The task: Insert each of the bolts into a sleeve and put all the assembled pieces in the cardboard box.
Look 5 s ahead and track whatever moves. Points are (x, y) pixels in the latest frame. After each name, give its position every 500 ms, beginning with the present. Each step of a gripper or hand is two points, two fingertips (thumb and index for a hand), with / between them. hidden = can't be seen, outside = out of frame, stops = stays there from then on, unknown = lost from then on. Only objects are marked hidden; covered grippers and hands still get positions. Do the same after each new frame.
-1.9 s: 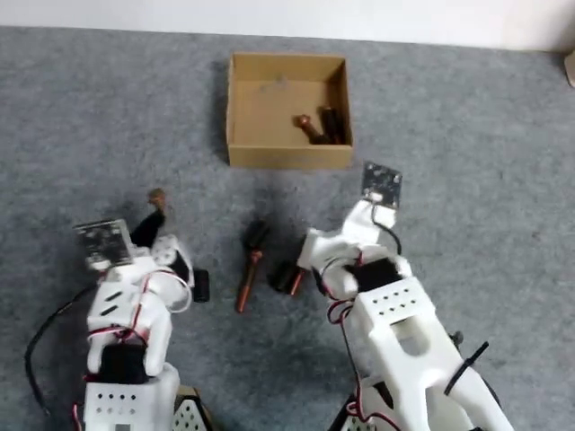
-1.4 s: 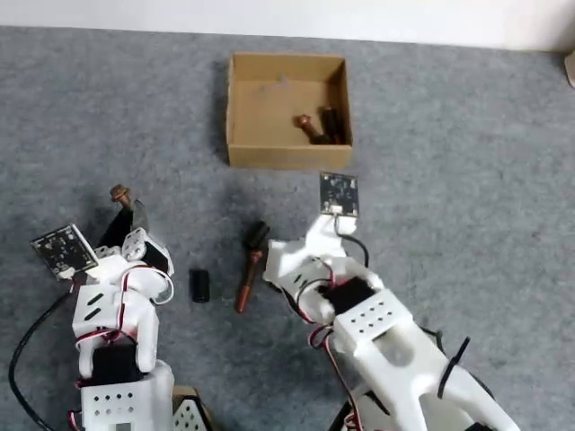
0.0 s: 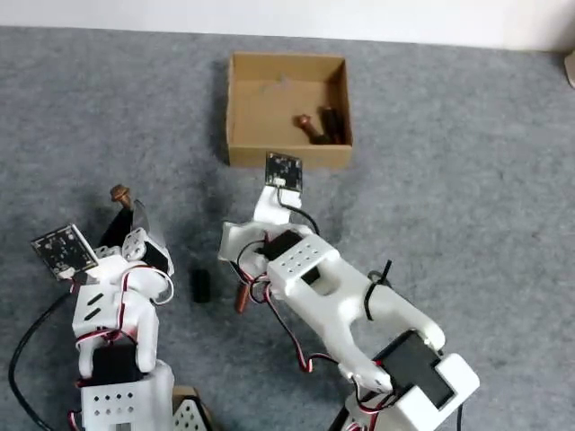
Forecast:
copper bolt: (127, 204) (119, 205) (107, 207) stops
left gripper: (125, 208)/(137, 200) (117, 210)/(129, 201) (105, 212)/(117, 202) (105, 212)/(117, 202) (105, 212)/(117, 202) (105, 212)/(117, 202) (105, 212)/(117, 202) (105, 212)/(117, 202) (105, 212)/(117, 202) (105, 212)/(117, 202) (109, 210)/(121, 202)
right gripper: (246, 251)/(270, 241) (245, 248)/(270, 240) (248, 241)/(272, 237) (250, 234)/(275, 235) (245, 237)/(270, 236) (239, 240)/(265, 236) (240, 238)/(265, 236) (244, 237)/(267, 235) (250, 236)/(270, 236) (252, 229)/(270, 226) (247, 219)/(265, 211)

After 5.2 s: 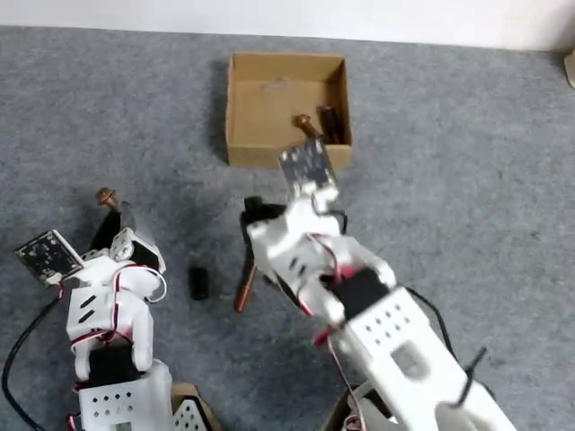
copper bolt: (114, 205) (174, 182) (232, 184) (248, 186) (237, 178) (242, 185) (252, 194) (260, 205) (261, 218) (267, 217) (296, 196)
black sleeve: (254, 209) (281, 214) (278, 223) (267, 230) (262, 233) (262, 233) (263, 232) (264, 231) (263, 230) (270, 227) (297, 206)
left gripper: (112, 209)/(124, 201) (171, 186)/(186, 181) (226, 188)/(244, 187) (242, 190)/(260, 190) (231, 182)/(249, 181) (237, 188)/(254, 188) (246, 198)/(262, 198) (253, 207)/(273, 209) (247, 211)/(286, 215) (228, 201)/(273, 205) (213, 194)/(244, 196)
right gripper: (245, 215)/(263, 206) (272, 218)/(289, 209) (271, 228)/(285, 216) (259, 235)/(273, 222) (254, 238)/(269, 226) (254, 238)/(269, 226) (256, 238)/(271, 225) (257, 237)/(273, 224) (257, 237)/(273, 225) (262, 232)/(280, 221) (289, 209)/(307, 199)

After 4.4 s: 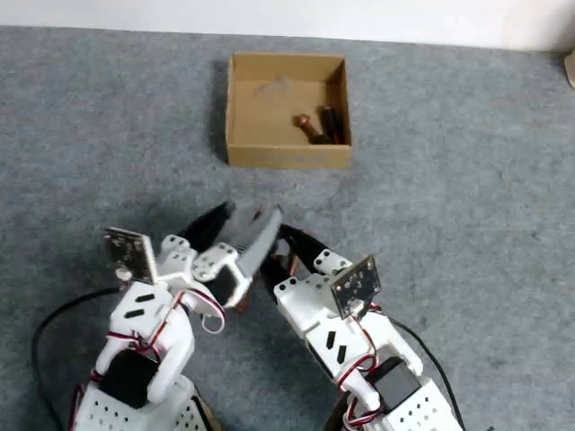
copper bolt: (261, 222) (290, 200) (319, 178) (342, 161) hidden hidden hidden hidden (348, 137) stops
black sleeve: (264, 232) (291, 210) (319, 189) (341, 171) hidden hidden hidden hidden (341, 132) stops
cardboard box: (288, 110) (288, 110) (288, 110) (288, 110) (288, 110) (288, 110) (300, 116) (307, 118) stops
left gripper: (231, 203)/(279, 207) (216, 195)/(250, 197) (201, 188)/(221, 188) (190, 182)/(198, 180) (190, 182)/(198, 181) (190, 183)/(198, 181) (190, 183)/(198, 181) (190, 183)/(198, 181) (190, 189)/(198, 186) (192, 194)/(200, 191) (190, 193)/(198, 191)
right gripper: (257, 237)/(274, 225) (283, 214)/(301, 204) (310, 191)/(329, 182) (330, 168)/(350, 161) (327, 147)/(346, 142) (323, 127)/(341, 123) (329, 124)/(357, 120) (367, 108)/(395, 106) (393, 120)/(423, 119) (360, 216)/(388, 212) (303, 259)/(327, 251)
hand: outside outside outside outside outside (402, 422)/(405, 399) (427, 428)/(406, 400) outside outside outside outside

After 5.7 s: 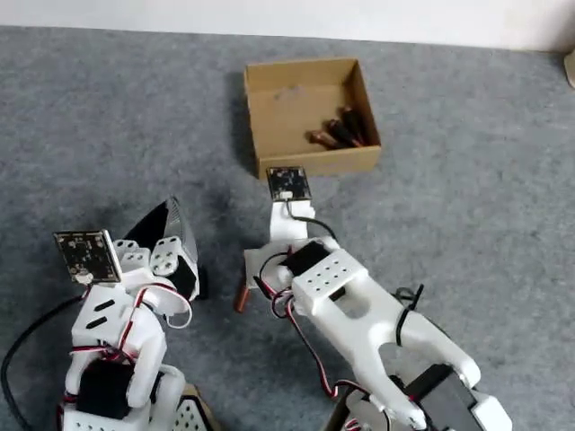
left gripper: (166, 199)/(174, 197) (171, 206)/(180, 205) (175, 212)/(184, 212) (175, 208)/(184, 208) (171, 199)/(180, 199) (159, 199)/(167, 198) stops

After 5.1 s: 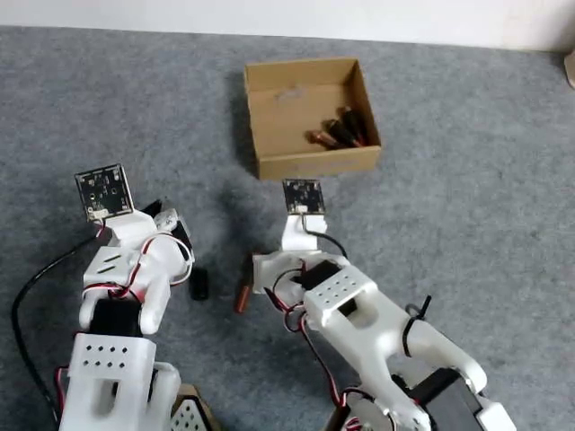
copper bolt: (247, 280) (247, 281) (247, 282) (247, 282) (247, 282) (247, 282) (247, 282) (247, 282) (247, 282) (248, 288) (254, 254)
left gripper: (159, 199)/(167, 198) (159, 199)/(167, 198) (159, 199)/(167, 198) (169, 203)/(177, 203) (192, 218)/(203, 220) (213, 243)/(229, 249) (234, 268)/(256, 277) (238, 273)/(257, 280) (241, 277)/(257, 283) (242, 282)/(257, 287) (247, 251)/(261, 255)
right gripper: (269, 275)/(291, 268) (269, 274)/(289, 268) (273, 273)/(291, 268) (285, 271)/(303, 265) (305, 265)/(323, 259) (330, 259)/(348, 255) (354, 253)/(373, 251) (354, 254)/(372, 251) (353, 254)/(372, 251) (353, 254)/(372, 251) (347, 248)/(366, 244)

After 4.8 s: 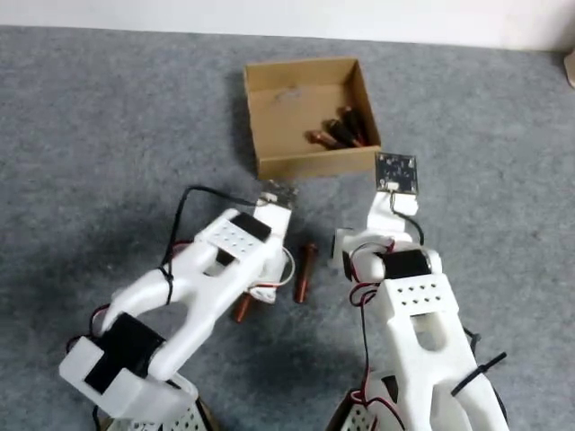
copper bolt: (249, 292) (261, 198) (236, 135) (237, 154) (237, 173) (239, 190) (246, 200) (253, 210) (257, 220) (257, 231) (258, 237)
black sleeve: hidden (347, 234) (276, 212) (270, 220) (264, 229) (259, 236) (258, 237) (257, 239) (257, 241) stops
left gripper: (243, 286)/(257, 290) (253, 199)/(268, 203) (229, 142)/(244, 143) (231, 160)/(248, 160) (233, 177)/(251, 177) (236, 193)/(255, 193) (242, 205)/(260, 205) (247, 216)/(264, 217) (236, 216)/(252, 224) (212, 210)/(229, 228) (198, 207)/(216, 230)
right gripper: (353, 254)/(372, 251) (339, 238)/(357, 233) (266, 216)/(285, 207) (261, 224)/(279, 214) (256, 232)/(273, 220) (251, 239)/(268, 225) (251, 241)/(268, 228) stops

